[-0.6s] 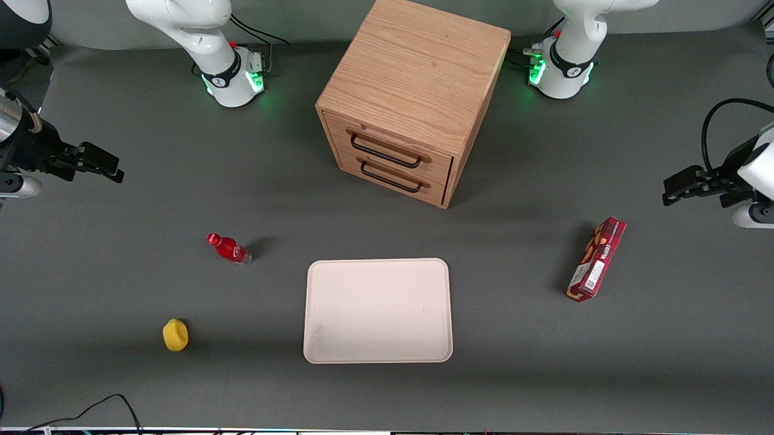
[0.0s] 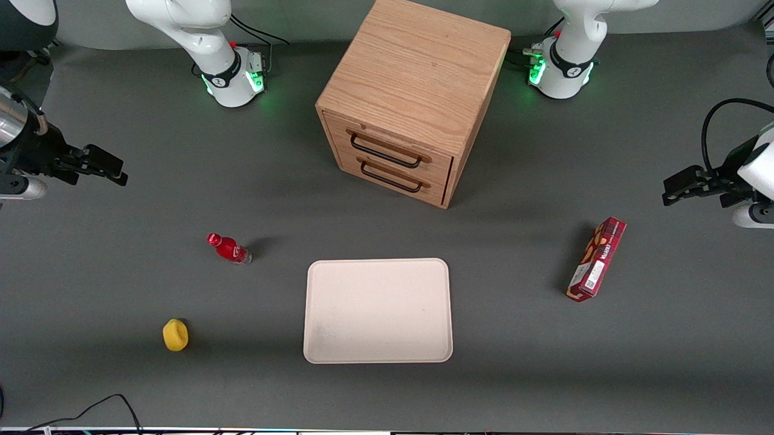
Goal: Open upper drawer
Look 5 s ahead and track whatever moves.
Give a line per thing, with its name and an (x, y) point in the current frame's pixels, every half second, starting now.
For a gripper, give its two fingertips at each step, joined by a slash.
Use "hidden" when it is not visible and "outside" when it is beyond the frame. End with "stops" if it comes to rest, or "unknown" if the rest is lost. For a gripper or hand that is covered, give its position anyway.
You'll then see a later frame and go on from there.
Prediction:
wooden upper drawer with black handle: (409, 100) (409, 100) (409, 100) (409, 100) (409, 100) (409, 100) (409, 100) (407, 103) (399, 122) (390, 141) (382, 159)
left gripper: (127, 182)/(122, 168) (211, 173)/(206, 158) (296, 163)/(290, 149) (344, 142)/(328, 134) (373, 137)/(356, 132) (385, 141)/(369, 136) (388, 146)/(374, 142) (389, 153)/(377, 149) (379, 173)/(369, 168) (364, 190)/(354, 185) (351, 206)/(340, 200)

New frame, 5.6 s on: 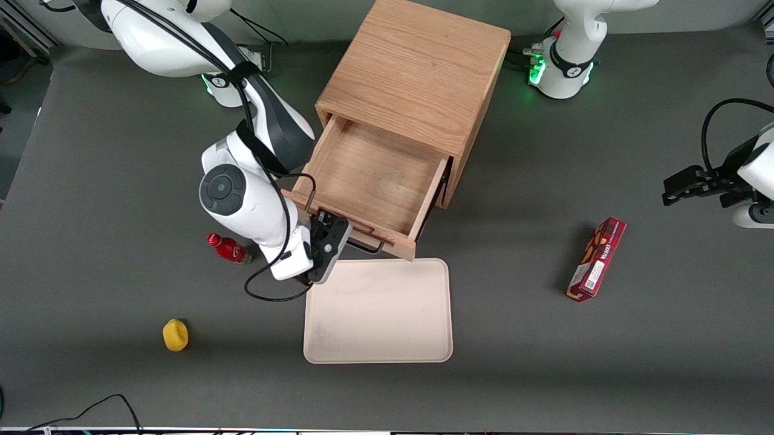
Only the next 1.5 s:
wooden upper drawer with black handle: (373, 179) (370, 185) (367, 191) (364, 197)
left gripper: (335, 225)/(324, 219) (329, 229)/(319, 223) (323, 233)/(313, 227) (317, 238)/(308, 232)

